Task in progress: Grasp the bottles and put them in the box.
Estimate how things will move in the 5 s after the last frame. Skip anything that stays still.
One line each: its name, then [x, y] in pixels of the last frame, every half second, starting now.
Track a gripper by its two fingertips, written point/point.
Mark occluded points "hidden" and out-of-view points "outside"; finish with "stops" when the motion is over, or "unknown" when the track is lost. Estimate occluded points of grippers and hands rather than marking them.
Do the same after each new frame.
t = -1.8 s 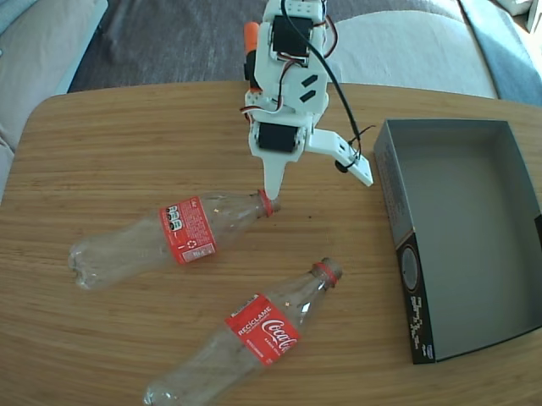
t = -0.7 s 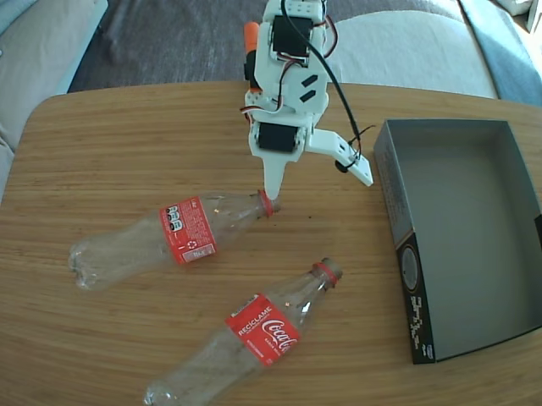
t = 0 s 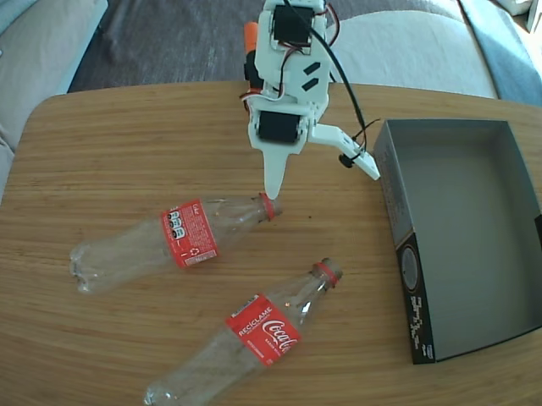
gripper: [275, 196]/[275, 196] [297, 211]/[297, 211] [337, 234]/[338, 235] [334, 234]/[370, 262] [318, 236]/[356, 276] [317, 257]/[357, 298] [300, 262]/[342, 298] [301, 278]/[343, 314] [298, 275]/[338, 311] [296, 277]/[317, 296] [296, 276]/[309, 288]

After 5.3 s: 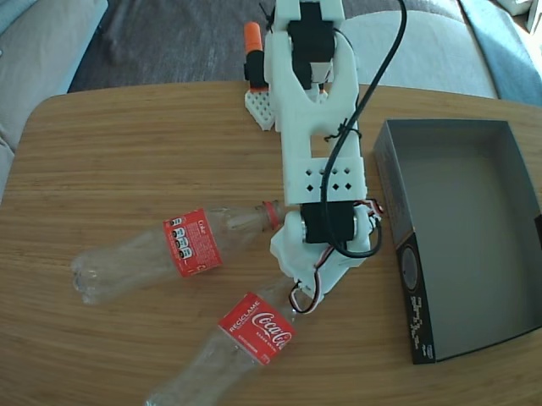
clear Coca-Cola bottle with red label: [237, 347] [364, 321] [459, 278] [501, 217] [498, 231] [485, 237] [469, 242] [460, 246] [460, 248] [447, 248] [455, 247]
clear Coca-Cola bottle with red label: [174, 250] [173, 247] [172, 246] [173, 247] [173, 248] [171, 244] [169, 239] [168, 237] [170, 241] [170, 239] [168, 237]
gripper: [298, 274]/[310, 286] [362, 273]/[380, 280] [442, 171]/[460, 170] [439, 144]/[454, 140] [442, 160]/[456, 157] [424, 160]/[438, 158] [418, 160]/[432, 159] [414, 158]/[448, 157] [444, 175]/[477, 176] [396, 194]/[429, 216] [334, 171]/[353, 200]

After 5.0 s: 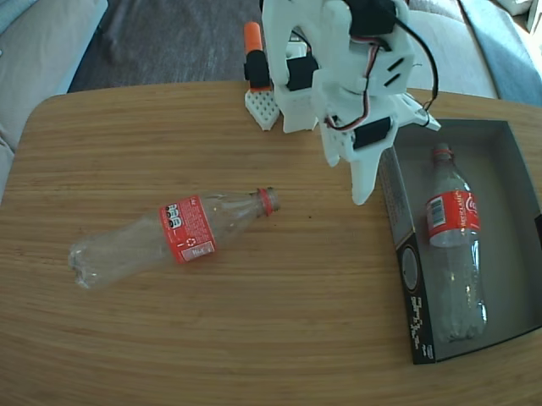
gripper: [336, 170]/[356, 199] [299, 197]/[311, 228] [271, 199]/[288, 227] [266, 192]/[293, 224] [259, 182]/[287, 222] [261, 193]/[293, 233] [264, 188]/[288, 232] [266, 187]/[281, 233] [266, 188]/[284, 233] [260, 187]/[274, 232] [246, 195]/[263, 239]

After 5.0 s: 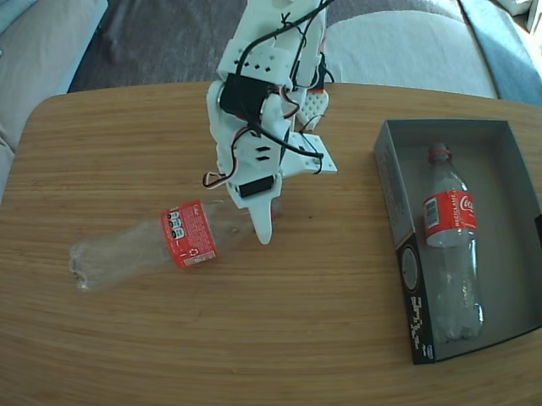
clear Coca-Cola bottle with red label: [169, 240] [165, 232] [154, 232] [158, 253] [296, 306] [523, 255] [540, 255] [538, 262] [531, 248] [532, 229] [532, 215]
gripper: [246, 195]/[263, 239] [247, 196]/[255, 217] [247, 195]/[253, 210] [240, 220]/[248, 236] [383, 211]/[406, 217] [483, 166]/[503, 162] [510, 179]/[525, 175] [494, 180]/[509, 177] [478, 169]/[494, 168] [490, 148]/[503, 146] [491, 142]/[504, 140]

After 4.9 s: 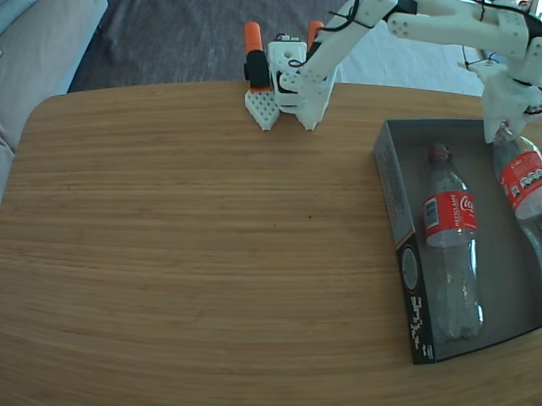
clear Coca-Cola bottle with red label: [534, 213] [525, 225] [519, 234] [508, 225] [504, 226] [500, 227] stops
gripper: [491, 141]/[505, 139] [485, 150]/[498, 149] [485, 154]/[509, 153] [478, 170]/[508, 173] [442, 220]/[480, 239] [365, 207]/[381, 225] [321, 221]/[321, 221] [293, 212]/[293, 212] [289, 202]/[289, 202] [290, 201]/[290, 201] [279, 189]/[279, 189]

